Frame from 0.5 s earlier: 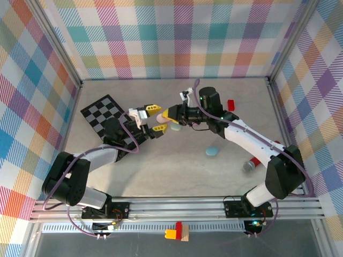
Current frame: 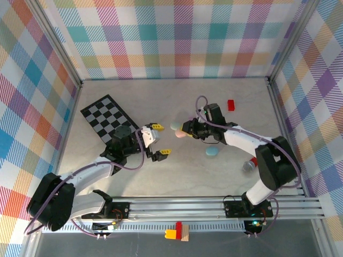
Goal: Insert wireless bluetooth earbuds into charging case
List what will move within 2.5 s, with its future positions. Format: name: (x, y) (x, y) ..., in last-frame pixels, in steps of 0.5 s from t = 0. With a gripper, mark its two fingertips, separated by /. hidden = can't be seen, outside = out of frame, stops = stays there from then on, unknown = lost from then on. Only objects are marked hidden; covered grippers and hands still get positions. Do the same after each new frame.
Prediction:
pink earbud charging case: (181, 133) (183, 142) stops
robot's left gripper: (165, 129)/(171, 149) (161, 131)/(169, 149) (120, 120)/(139, 127) (111, 127)/(129, 129) (112, 125)/(129, 126) (112, 125)/(129, 126)
robot's right gripper: (183, 128)/(185, 129) (184, 135)/(193, 138) (212, 115)/(231, 116) (230, 127)/(248, 127) (229, 124)/(247, 124) (229, 124)/(247, 124)

